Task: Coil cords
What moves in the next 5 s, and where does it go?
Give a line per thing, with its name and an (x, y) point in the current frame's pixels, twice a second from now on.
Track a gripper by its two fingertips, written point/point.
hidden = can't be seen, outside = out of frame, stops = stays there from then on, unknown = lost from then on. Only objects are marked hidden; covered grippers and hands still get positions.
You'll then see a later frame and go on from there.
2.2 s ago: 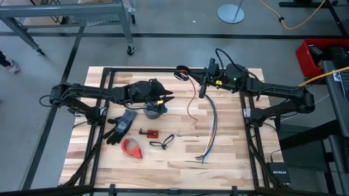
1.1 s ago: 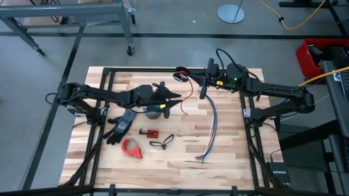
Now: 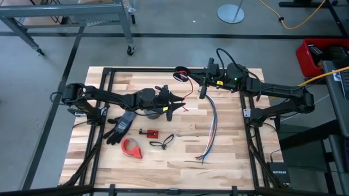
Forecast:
black spool of red wire: (182, 74) (182, 75) (182, 75) (182, 75) (182, 75) (180, 78) (179, 82) (177, 86) (176, 83) stops
robot's left gripper: (185, 99)/(185, 103) (184, 96)/(185, 100) (184, 95)/(185, 99) (184, 96)/(185, 99) (184, 96)/(185, 100) (181, 96)/(182, 96) (169, 84)/(169, 84) (167, 81)/(167, 81) (163, 81)/(163, 81) stops
robot's right gripper: (187, 73)/(187, 73) (187, 74)/(187, 74) (187, 75)/(187, 75) (187, 75)/(187, 75) (187, 74)/(187, 74) (187, 74)/(187, 74) (188, 80)/(188, 80) (183, 85)/(183, 84) (185, 82)/(185, 82) (180, 79)/(180, 79) (179, 79)/(179, 79)

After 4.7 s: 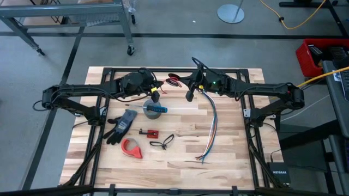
black spool of red wire: (173, 80) (175, 82) (173, 84) (172, 86) (172, 88) (173, 88) (170, 87) (167, 81) (165, 78) (165, 77) (167, 76)
robot's left gripper: (163, 82)/(163, 82) (162, 83)/(162, 83) (163, 82)/(163, 82) (161, 82)/(161, 82) (160, 81)/(160, 81) (156, 79)/(156, 79) (161, 82)/(161, 82) (170, 86)/(170, 86) (172, 93)/(172, 93) (168, 90)/(168, 90) (167, 88)/(168, 91)
robot's right gripper: (179, 79)/(179, 79) (181, 81)/(181, 81) (179, 84)/(179, 84) (178, 85)/(178, 85) (176, 89)/(176, 89) (179, 89)/(179, 89) (176, 86)/(176, 86) (171, 82)/(171, 82) (170, 76)/(170, 76) stops

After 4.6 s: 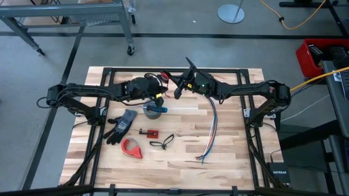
black spool of red wire: (165, 77) (167, 75) (170, 73) (170, 72) (169, 71) (169, 71) (169, 73) (170, 82) (174, 88) (175, 88) (171, 88)
robot's left gripper: (168, 89)/(168, 89) (167, 88)/(169, 91) (168, 91)/(170, 94) (172, 91)/(174, 94) (175, 92)/(177, 95) (176, 92)/(177, 95) (173, 94)/(173, 94) (168, 90)/(168, 90) (162, 87)/(162, 87) (164, 84)/(164, 84) (166, 84)/(166, 84)
robot's right gripper: (170, 76)/(170, 76) (172, 74)/(172, 74) (176, 71)/(176, 71) (176, 71)/(176, 71) (175, 71)/(175, 71) (174, 71)/(174, 71) (175, 72)/(175, 72) (176, 83)/(176, 83) (181, 85)/(181, 85) (183, 86)/(183, 86) (177, 87)/(177, 87)

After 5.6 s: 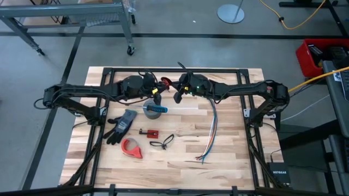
black spool of red wire: (165, 83) (163, 79) (165, 76) (166, 75) (166, 76) (166, 76) (166, 75) (165, 74) (167, 77) (171, 87) (170, 87)
robot's left gripper: (168, 87)/(168, 87) (170, 88)/(170, 88) (169, 91)/(170, 93) (166, 94)/(167, 96) (163, 98)/(165, 101) (167, 96)/(169, 100) (170, 96)/(172, 100) (171, 98)/(173, 101) (169, 97)/(169, 98) (162, 90)/(162, 90) (162, 87)/(162, 87)
robot's right gripper: (171, 83)/(171, 83) (168, 78)/(168, 78) (170, 75)/(170, 75) (172, 75)/(173, 75) (172, 75)/(172, 75) (172, 76)/(172, 76) (172, 74)/(172, 74) (171, 74)/(171, 74) (173, 75)/(173, 75) (178, 88)/(178, 88) (182, 88)/(182, 88)

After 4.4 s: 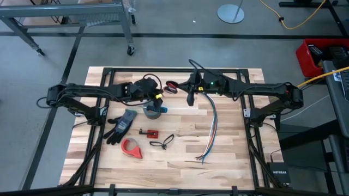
black spool of red wire: (171, 87) (171, 87) (170, 87) (169, 86) (166, 82) (164, 78) (162, 73) (161, 72) (162, 71) (161, 72) (161, 74)
robot's left gripper: (163, 91)/(163, 91) (161, 88)/(161, 88) (165, 87)/(165, 87) (166, 86)/(166, 86) (169, 87)/(169, 87) (171, 85)/(171, 86) (171, 87)/(171, 88) (170, 89)/(170, 90) (162, 90)/(162, 90) (155, 78)/(155, 78) (137, 70)/(137, 71)
robot's right gripper: (177, 86)/(177, 86) (182, 88)/(182, 88) (180, 86)/(180, 86) (174, 86)/(174, 86) (171, 81)/(171, 81) (169, 78)/(169, 78) (167, 75)/(167, 75) (167, 73)/(167, 73) (167, 71)/(167, 71) (166, 73)/(166, 73) (166, 74)/(166, 74)

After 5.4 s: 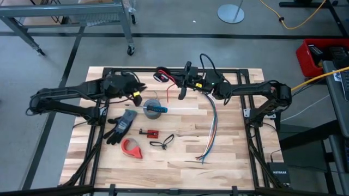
black spool of red wire: (162, 75) (161, 77) (162, 77) (162, 78) (165, 86) (168, 93) (168, 96) (168, 96) (168, 95) (166, 95) (161, 91)
robot's left gripper: (145, 84)/(146, 86) (160, 91)/(162, 94) (162, 91)/(163, 93) (165, 92)/(165, 95) (160, 89)/(160, 92) (160, 91)/(160, 94) (161, 92)/(161, 95) (161, 91)/(161, 94) (162, 93)/(162, 93) (161, 92)/(161, 92) (153, 88)/(153, 88)
robot's right gripper: (167, 74)/(167, 74) (166, 75)/(166, 75) (166, 76)/(166, 76) (167, 74)/(167, 74) (171, 82)/(171, 82) (172, 92)/(172, 92) (172, 93)/(172, 93) (172, 94)/(172, 94) (172, 94)/(172, 94) (172, 94)/(172, 91) (171, 90)/(171, 85)

